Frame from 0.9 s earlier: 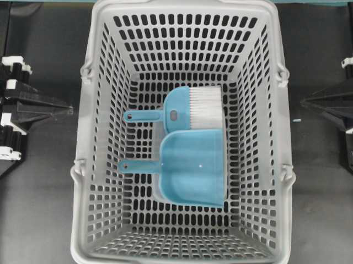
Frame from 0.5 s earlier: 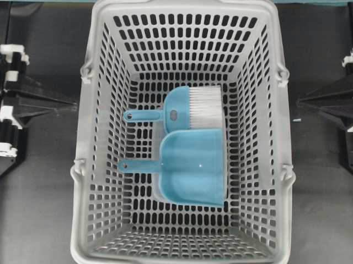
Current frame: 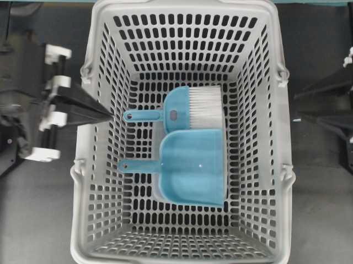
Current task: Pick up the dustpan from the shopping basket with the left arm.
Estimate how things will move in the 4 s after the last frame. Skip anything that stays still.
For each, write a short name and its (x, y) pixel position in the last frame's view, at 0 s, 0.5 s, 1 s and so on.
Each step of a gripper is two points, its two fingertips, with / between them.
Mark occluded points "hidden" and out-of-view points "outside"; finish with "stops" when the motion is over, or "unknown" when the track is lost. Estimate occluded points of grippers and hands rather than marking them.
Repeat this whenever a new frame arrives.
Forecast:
blue dustpan: (186, 167) (186, 167) (186, 167) (186, 166) (187, 161) (189, 144) (190, 122) stops
robot's left gripper: (115, 115)/(114, 120) (142, 130)/(142, 134) (152, 132)/(145, 175) (152, 145)/(148, 184) (155, 159)/(153, 173) (159, 131)/(158, 148) (149, 117)/(148, 136) stops
robot's right gripper: (309, 117)/(307, 86) (309, 123)/(307, 80) (309, 122)/(307, 80) (312, 123)/(310, 81) (315, 124)/(313, 82) stops

